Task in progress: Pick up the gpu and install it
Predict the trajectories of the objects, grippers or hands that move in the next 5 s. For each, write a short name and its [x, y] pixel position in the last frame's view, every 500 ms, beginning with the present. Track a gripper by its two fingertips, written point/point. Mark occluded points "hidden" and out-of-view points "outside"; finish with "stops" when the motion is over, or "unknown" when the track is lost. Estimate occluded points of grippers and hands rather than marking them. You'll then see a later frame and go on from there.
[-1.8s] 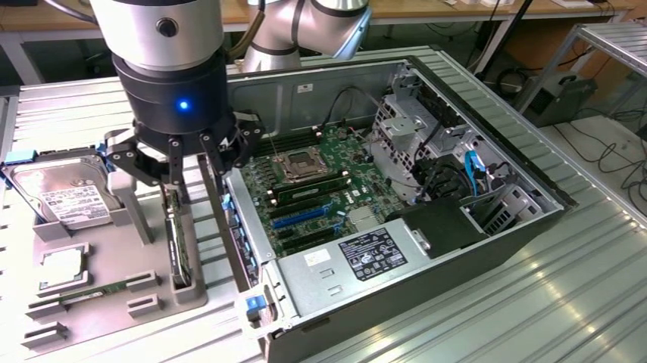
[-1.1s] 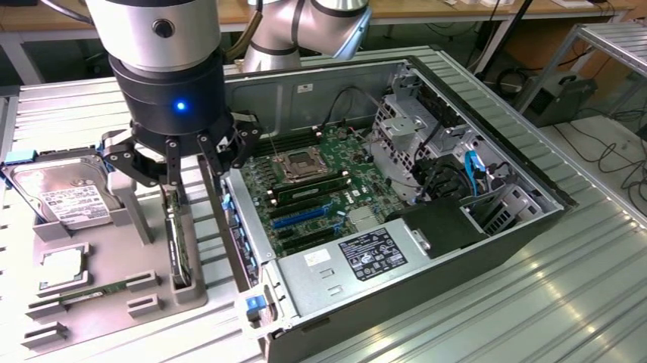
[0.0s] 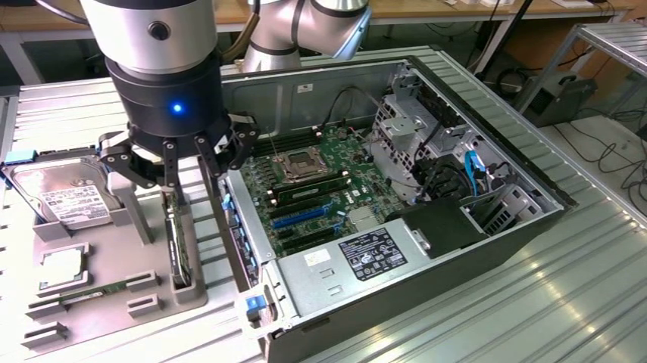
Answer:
gripper: [214, 192]/[184, 199] [213, 192]/[183, 199] [212, 193]/[182, 200] [211, 193]/[181, 201] [207, 196]/[176, 203] [206, 196]/[175, 204] [204, 197]/[173, 204] [203, 197]/[172, 205] stops

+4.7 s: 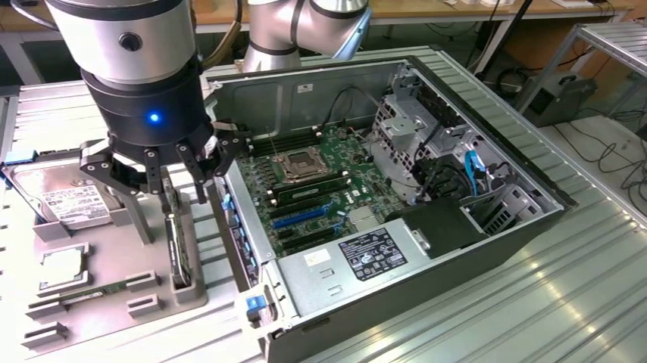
gripper: [200, 198]/[170, 206] [199, 199]/[168, 206] [197, 199]/[166, 207] [196, 199]/[165, 207] [195, 200]/[164, 207] [194, 200]/[163, 208] [193, 201]/[161, 208] [191, 201]/[160, 209] stops

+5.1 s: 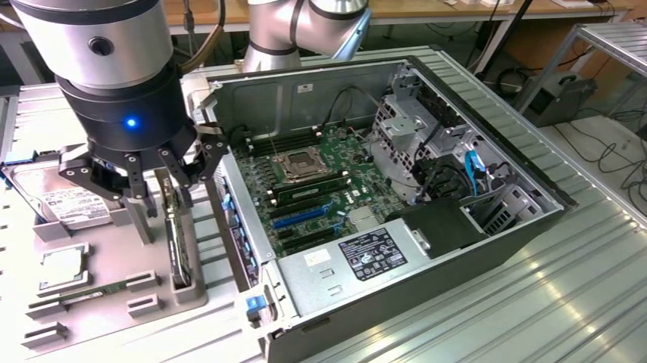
gripper: [187, 202]/[155, 210] [186, 203]/[154, 210] [184, 203]/[153, 211] [183, 203]/[151, 211] [181, 203]/[149, 211] [176, 205]/[144, 213] [174, 213]/[143, 221] [176, 217]/[145, 225] stops

